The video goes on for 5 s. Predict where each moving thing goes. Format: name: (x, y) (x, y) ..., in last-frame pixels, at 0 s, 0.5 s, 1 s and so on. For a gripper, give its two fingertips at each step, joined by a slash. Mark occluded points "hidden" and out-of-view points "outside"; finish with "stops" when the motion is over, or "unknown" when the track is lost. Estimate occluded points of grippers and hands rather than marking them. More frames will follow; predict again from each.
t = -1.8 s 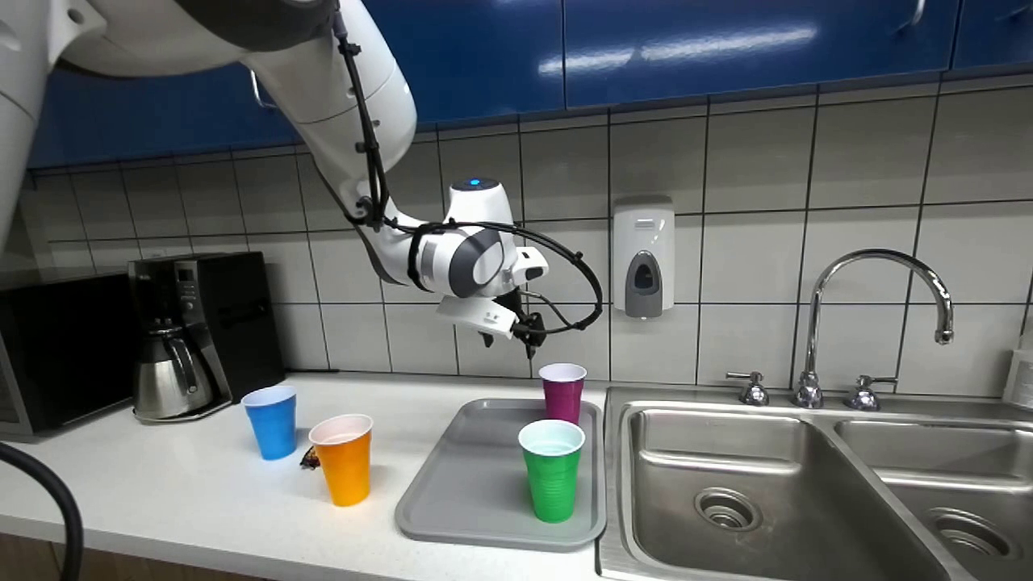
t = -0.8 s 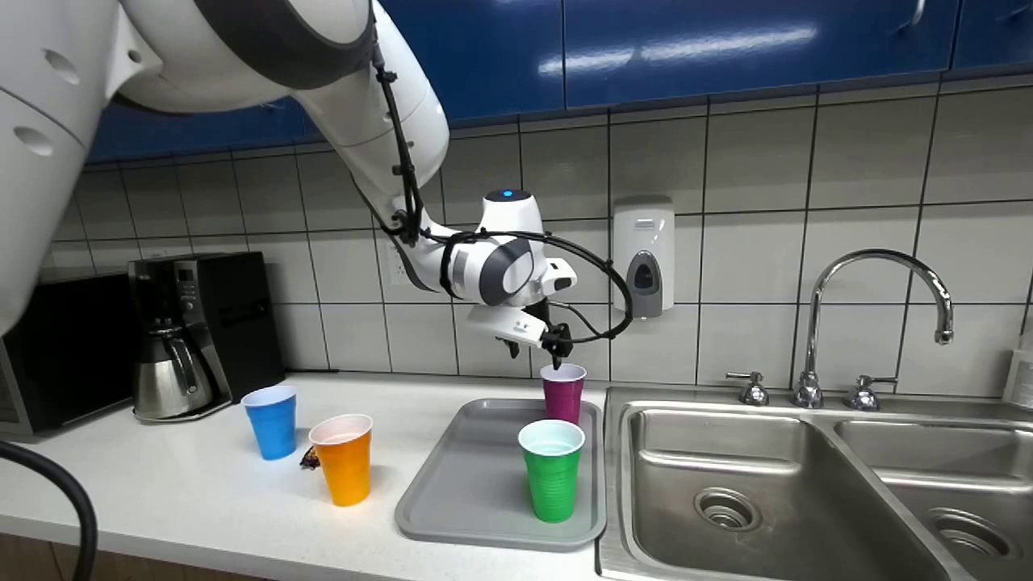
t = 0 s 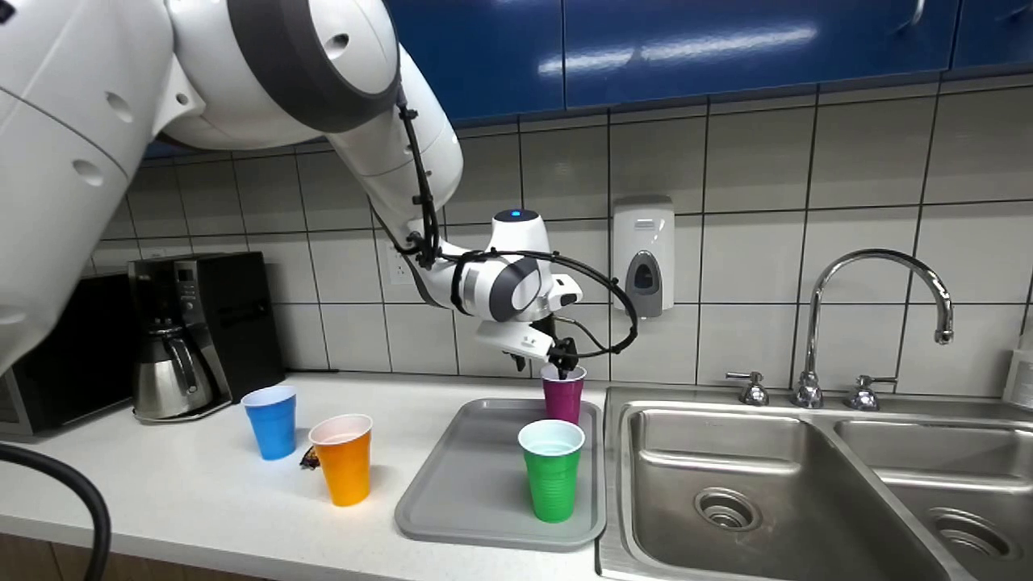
purple plastic cup: (563, 394) (563, 394) (563, 394) (564, 392) (564, 388) (558, 381) (539, 373) (515, 369) (491, 365) (468, 361) (446, 364)
gripper: (563, 380)/(523, 371) (560, 381)/(525, 374) (549, 380)/(538, 378) (551, 374)/(549, 373) (552, 369)/(550, 369) (547, 360)/(545, 359) (528, 353)/(526, 353) (503, 350)/(501, 350) (480, 345)/(478, 345) (456, 342)/(454, 342) (431, 347)/(429, 347)

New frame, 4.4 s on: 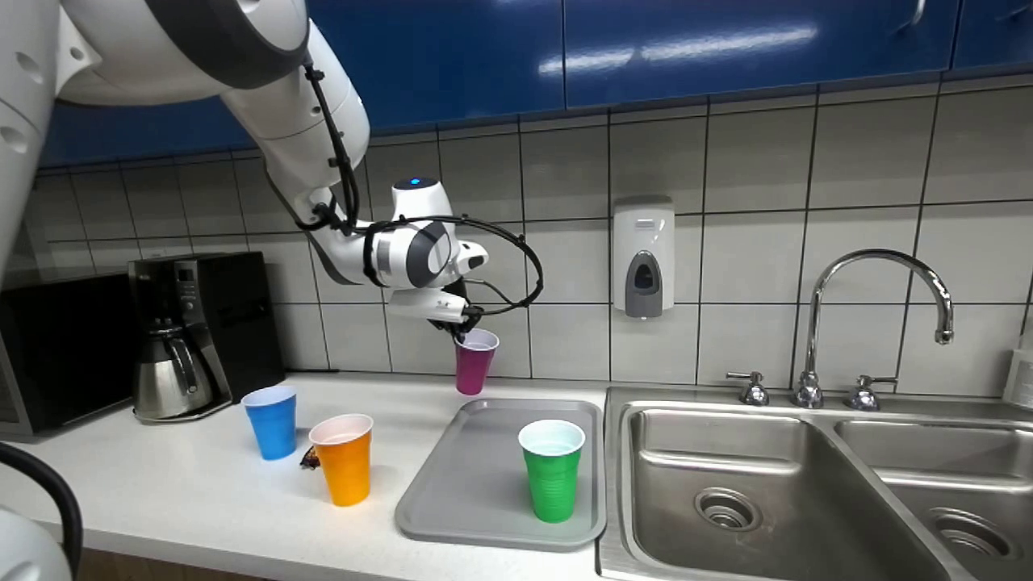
purple plastic cup: (473, 360) (450, 363) (428, 366) (409, 370) (394, 376) (385, 383) (379, 391) (377, 395) stops
gripper: (462, 342)/(459, 342) (436, 346)/(434, 346) (415, 349)/(413, 349) (395, 352)/(393, 352) (380, 357)/(378, 357) (370, 364)/(368, 364) (364, 373)/(362, 373) (361, 377)/(359, 378) (367, 378)/(351, 380) (377, 373)/(337, 378) (378, 365)/(335, 370)

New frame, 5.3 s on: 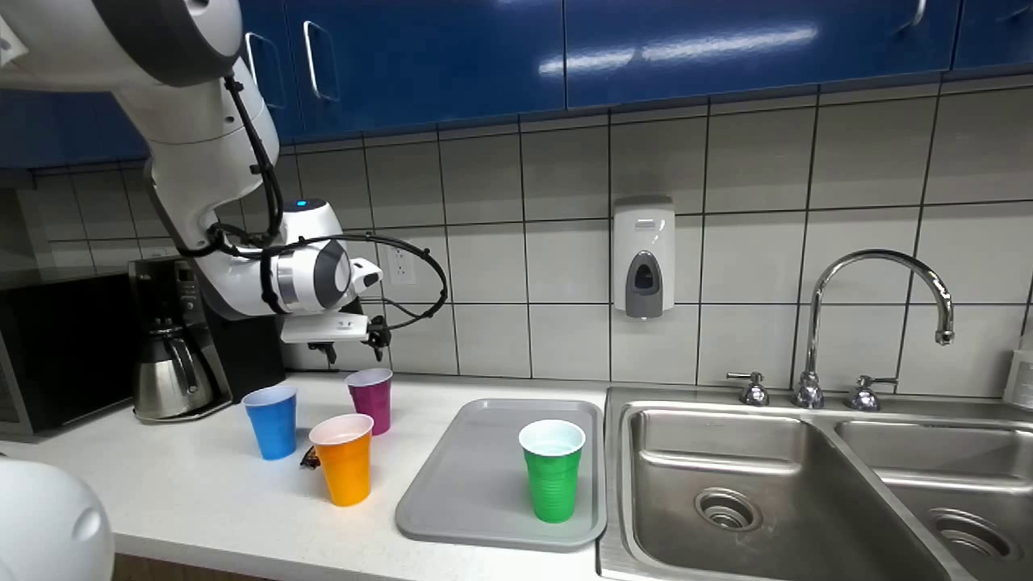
gripper: (378, 357)/(335, 361) (383, 351)/(339, 354) (388, 342)/(343, 345) (397, 344)/(352, 347) (410, 349)/(365, 351) (426, 352)/(381, 353) (441, 348)/(396, 349) (458, 348)/(413, 348) (476, 353)/(430, 352) (494, 356)/(449, 354) (514, 359)/(468, 357)

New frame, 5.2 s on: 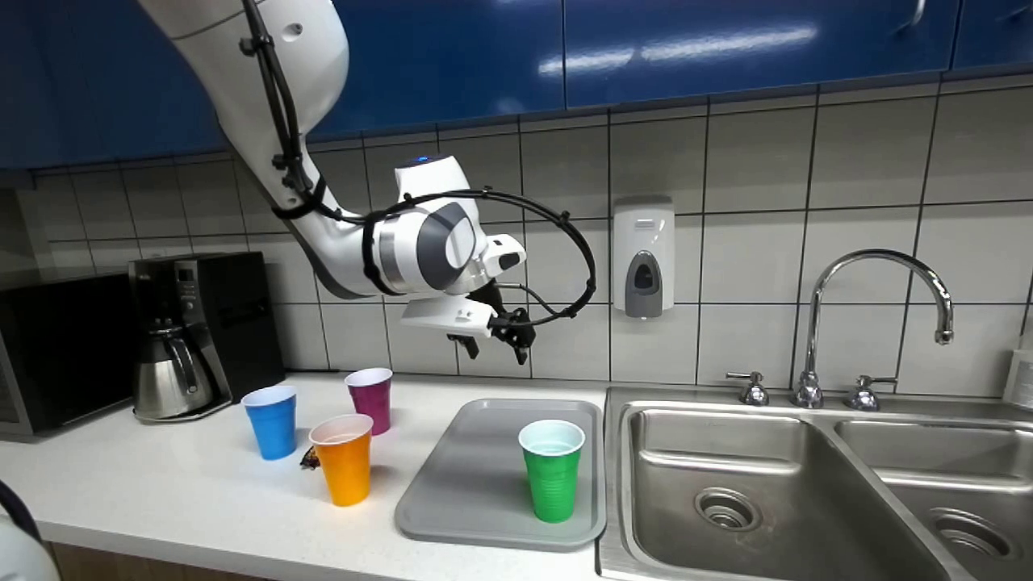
gripper: (522, 360)/(476, 357) (536, 362)/(491, 358) (543, 363)/(498, 359) (547, 368)/(502, 364) (548, 377)/(503, 371) (550, 381)/(504, 374) (553, 388)/(507, 380) (556, 400)/(510, 391) (554, 410)/(507, 401) (549, 420)/(503, 411) (549, 433)/(503, 423)

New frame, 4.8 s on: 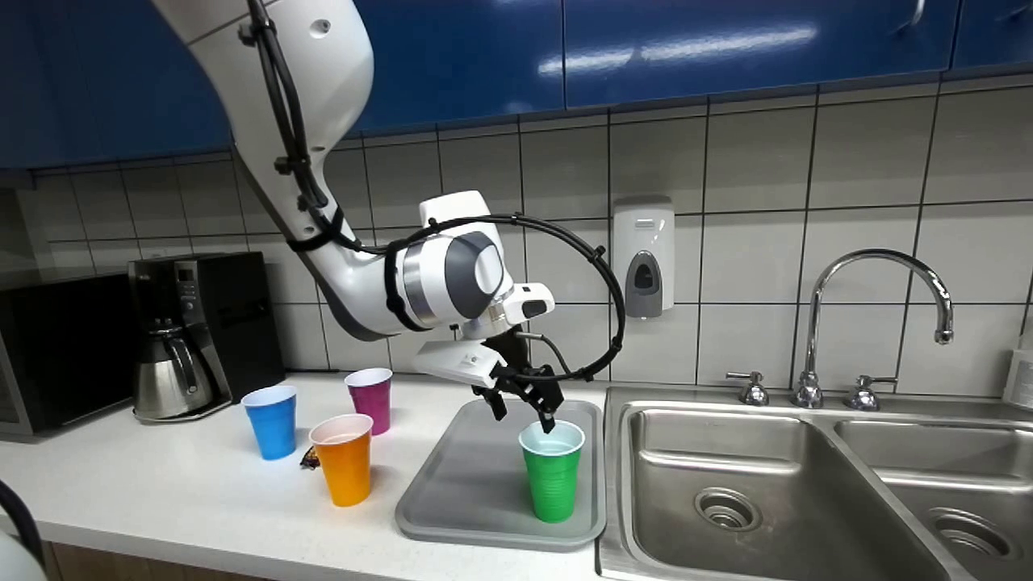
green plastic cup: (552, 468) (552, 468) (552, 468) (552, 468) (552, 466) (553, 456) (548, 440) (537, 426) (526, 419) (521, 412) (514, 400)
gripper: (549, 428)/(502, 419) (551, 439)/(505, 429) (552, 445)/(512, 435) (540, 447)/(526, 444) (535, 444)/(533, 444) (537, 436)/(535, 435) (531, 420)/(529, 419) (520, 406)/(518, 406) (511, 401)/(509, 401) (507, 396)/(505, 396) (500, 385)/(498, 385)

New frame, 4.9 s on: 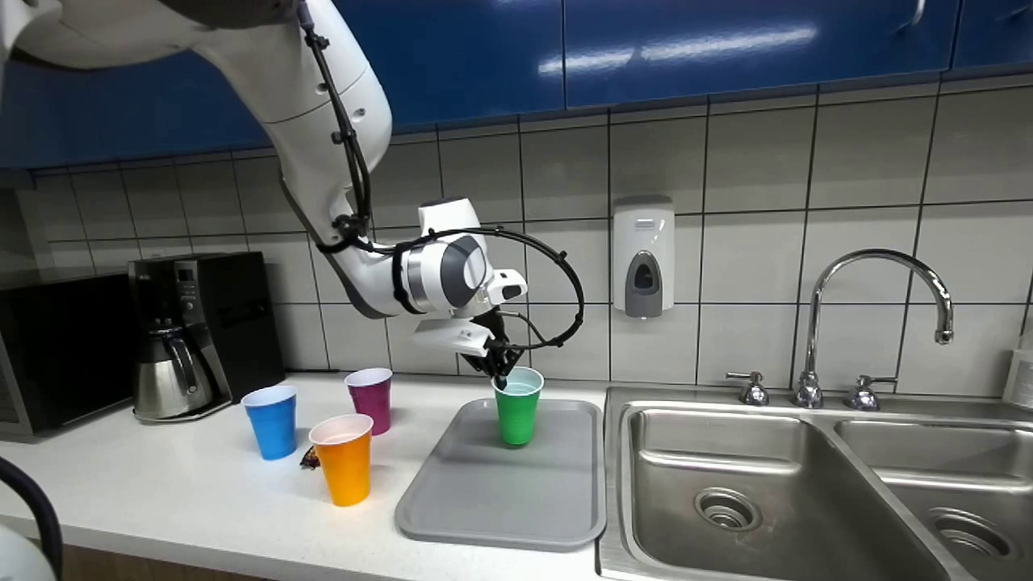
green plastic cup: (516, 403) (506, 391) (494, 381) (478, 373) (463, 370) (455, 371) (447, 372) (439, 373) (436, 379) (430, 387) (427, 392)
gripper: (503, 388)/(500, 388) (492, 378)/(490, 378) (479, 366)/(477, 366) (465, 360)/(463, 360) (449, 358)/(447, 357) (438, 359)/(437, 359) (434, 358)/(432, 358) (427, 360)/(425, 359) (424, 364)/(422, 364) (418, 371)/(416, 371) (414, 376)/(413, 376)

